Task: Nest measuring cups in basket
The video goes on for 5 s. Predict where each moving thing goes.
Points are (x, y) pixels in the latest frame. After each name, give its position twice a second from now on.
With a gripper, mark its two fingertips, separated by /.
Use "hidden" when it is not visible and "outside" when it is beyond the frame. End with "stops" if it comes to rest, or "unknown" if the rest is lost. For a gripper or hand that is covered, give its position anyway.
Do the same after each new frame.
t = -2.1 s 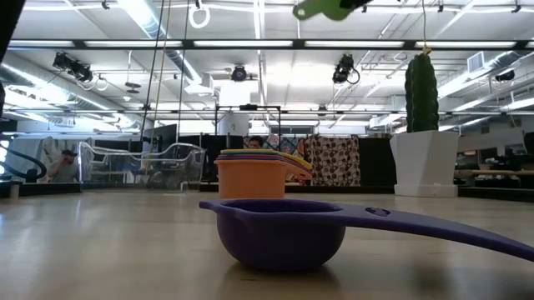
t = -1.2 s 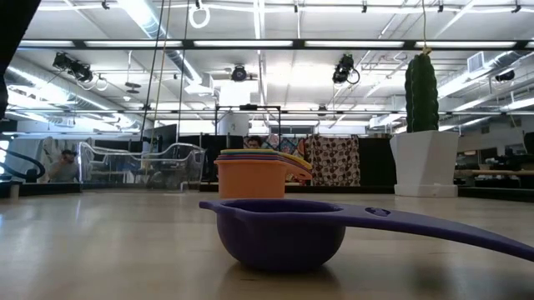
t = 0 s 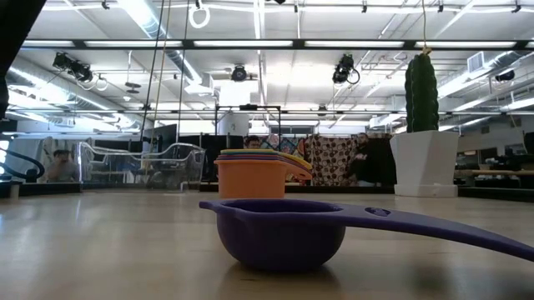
green measuring cup: hidden hidden hidden hidden hidden (271, 13) (252, 53) (252, 72) (258, 78) (257, 93) (259, 101)
robot's left gripper: (278, 6)/(278, 5) outside outside (243, 2)/(242, 1) outside (207, 20)/(206, 19) (181, 46)/(181, 45) (217, 54)/(217, 52) (170, 86)/(170, 85) (203, 74)/(203, 72) (183, 87)/(182, 85)

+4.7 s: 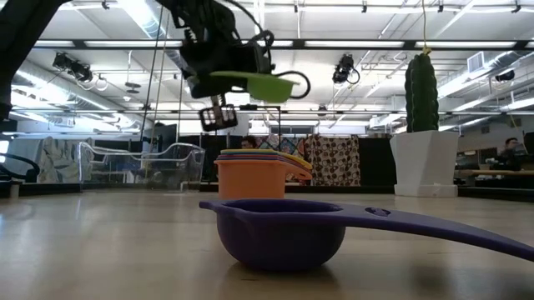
green measuring cup: (263, 86) (255, 114) (250, 126) (245, 136) (241, 138) (239, 140) (239, 142) (238, 143) (236, 144) (235, 145) (235, 151)
robot's left gripper: (202, 73)/(202, 71) (193, 103)/(193, 101) (185, 116)/(184, 114) (186, 132)/(186, 130) (182, 139)/(182, 137) (182, 166)/(180, 159) (182, 138)/(181, 129) (190, 135)/(188, 126) (189, 138)/(188, 134) (168, 141)/(168, 123) (166, 104)/(168, 87)

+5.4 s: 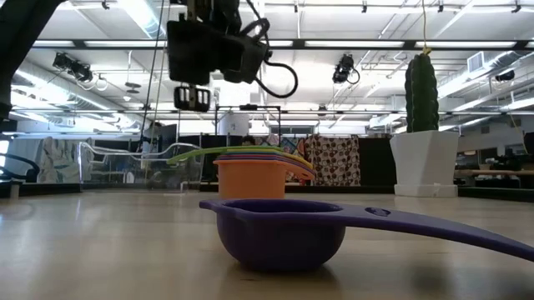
green measuring cup: (234, 155) (234, 155) (234, 155) (234, 155) (234, 155) (234, 155) (236, 155) (242, 155) (247, 154) stops
robot's left gripper: (172, 72)/(172, 60) (151, 62)/(151, 61) (194, 24)/(194, 23) (184, 65)/(184, 64) (157, 137)/(158, 136) (156, 172)/(156, 171) (174, 177)/(174, 176) (191, 177)/(192, 177) (208, 172)/(208, 172) (215, 164)/(215, 164) (202, 164)/(202, 164)
robot's right gripper: outside (390, 30)/(390, 30) (418, 46)/(418, 47) (377, 27)/(377, 28) (344, 92)/(344, 92) (313, 141)/(314, 142) (311, 160)/(311, 160) stops

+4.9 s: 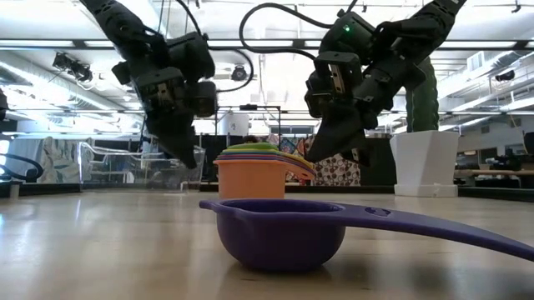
green measuring cup: (249, 153) (249, 153) (252, 153) (254, 154) (255, 154) (255, 154) (256, 155) (256, 155) (254, 149) (259, 157) (259, 157)
robot's left gripper: (192, 168)/(192, 168) (204, 188)/(204, 188) (245, 163)/(245, 163) (268, 158)/(268, 158) (251, 156)/(250, 156) (255, 161)/(255, 161) (259, 161)/(259, 161) (273, 152)/(273, 152) (270, 163)/(269, 162) (266, 172)/(266, 172) (244, 117)/(244, 116)
robot's right gripper: (310, 160)/(310, 160) (310, 160)/(310, 160) (310, 160)/(310, 161) (310, 160)/(310, 161) (310, 161)/(311, 161) (309, 160)/(309, 160) (308, 159)/(308, 160) (308, 160)/(308, 160) (308, 160)/(308, 160) (309, 158)/(309, 159) (380, 80)/(380, 81)

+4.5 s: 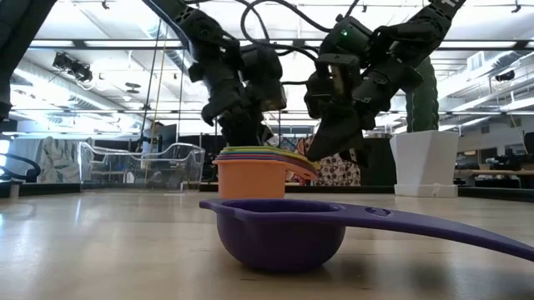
robot's left gripper: (266, 172)/(266, 172) (244, 117)/(244, 116) (224, 18)/(224, 18) outside outside outside outside (237, 114)/(193, 107) (251, 139)/(200, 140) (282, 165)/(236, 171) (256, 208)/(198, 219)
robot's right gripper: (309, 158)/(309, 159) (380, 80)/(380, 81) (493, 42)/(493, 43) (505, 20)/(504, 20) (495, 3)/(494, 3) outside outside stops

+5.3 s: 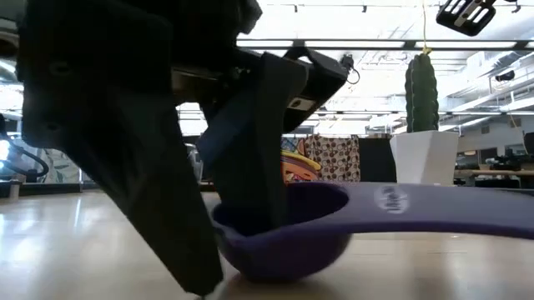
green measuring cup: (259, 157) hidden hidden (259, 157) (259, 157) (250, 157) stops
purple measuring cup: (349, 223) (377, 217) (321, 137) (275, 96) (264, 127) (254, 139) (249, 150) stops
orange measuring cup with nested colorful cups: (256, 178) (256, 178) (256, 178) (256, 178) (256, 178) (247, 178) stops
robot's left gripper: (256, 275)/(194, 298) (326, 251)/(324, 253) (316, 118)/(317, 117) (273, 95)/(273, 95) (260, 127)/(260, 127) (258, 143)/(258, 143) (248, 137)/(249, 137) (241, 65)/(244, 63) (188, 45)/(189, 43) (163, 69)/(159, 62) (200, 119)/(197, 112)
robot's right gripper: outside outside outside outside outside outside outside (481, 8)/(480, 9) (387, 34)/(387, 34) (342, 45)/(342, 46) (317, 111)/(317, 111)

